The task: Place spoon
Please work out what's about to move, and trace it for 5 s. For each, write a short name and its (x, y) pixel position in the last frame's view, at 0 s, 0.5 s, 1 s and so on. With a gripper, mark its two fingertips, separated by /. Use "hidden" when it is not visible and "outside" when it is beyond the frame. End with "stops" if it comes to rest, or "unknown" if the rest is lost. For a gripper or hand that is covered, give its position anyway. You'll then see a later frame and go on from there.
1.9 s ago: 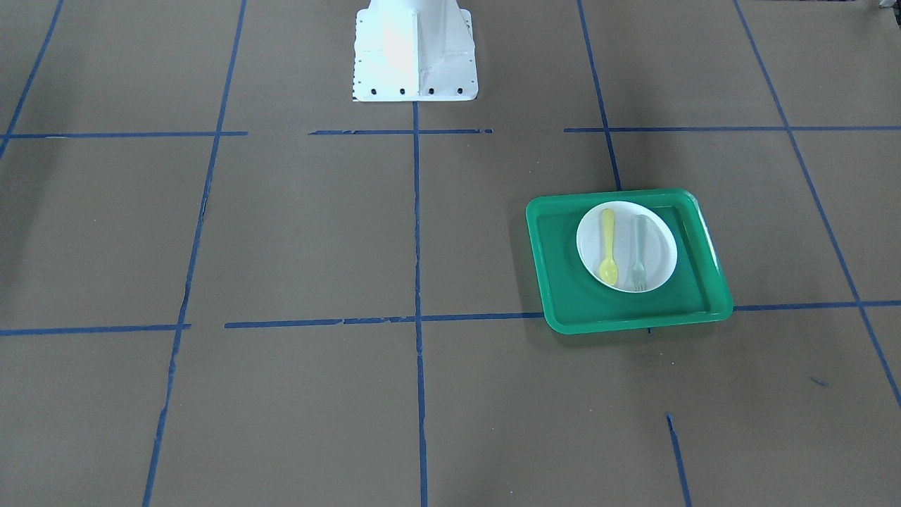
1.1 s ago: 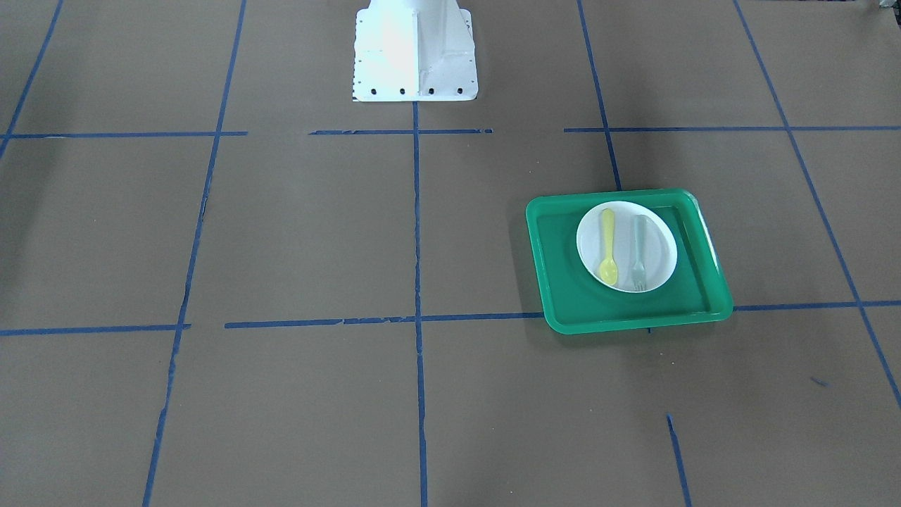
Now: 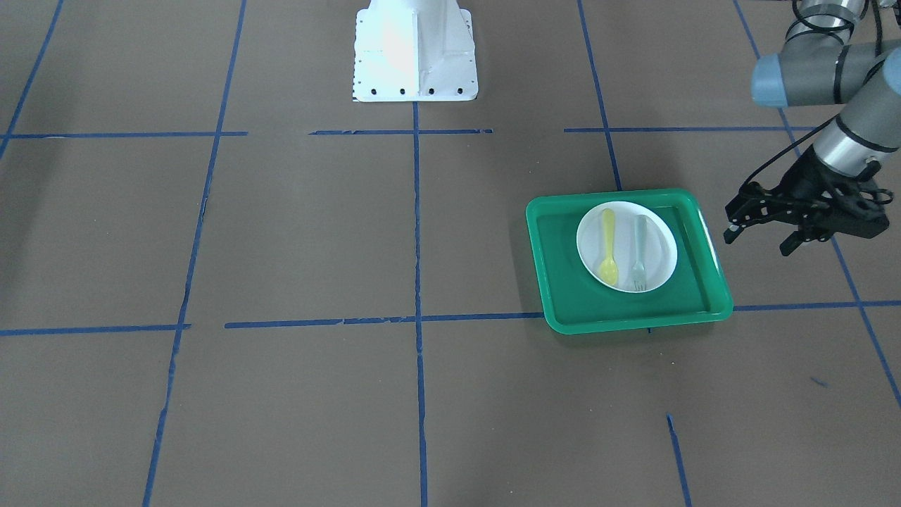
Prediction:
yellow plastic spoon: (608, 248) (608, 248) (608, 248) (608, 248) (608, 248) (609, 249) (610, 251) (612, 258) (613, 264) (594, 269) (566, 272)
robot's left gripper: (790, 253)/(736, 242) (700, 260)/(651, 251) (649, 259)/(611, 250) (632, 259)/(603, 252) (624, 257)/(600, 251) (619, 256)/(604, 252) (617, 255)/(608, 253) (641, 262)/(632, 260) (621, 267)/(612, 267) (580, 267)/(572, 267) (580, 269)/(563, 270)

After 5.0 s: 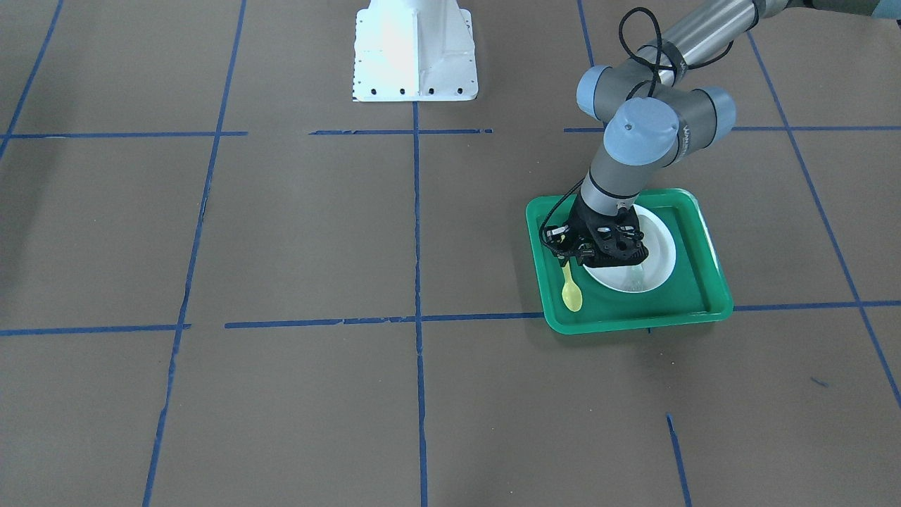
robot's left gripper: (580, 269)/(563, 270) (587, 267)/(561, 268) (657, 269)/(606, 269) (794, 262)/(736, 258) outside/(866, 225) outside outside stops

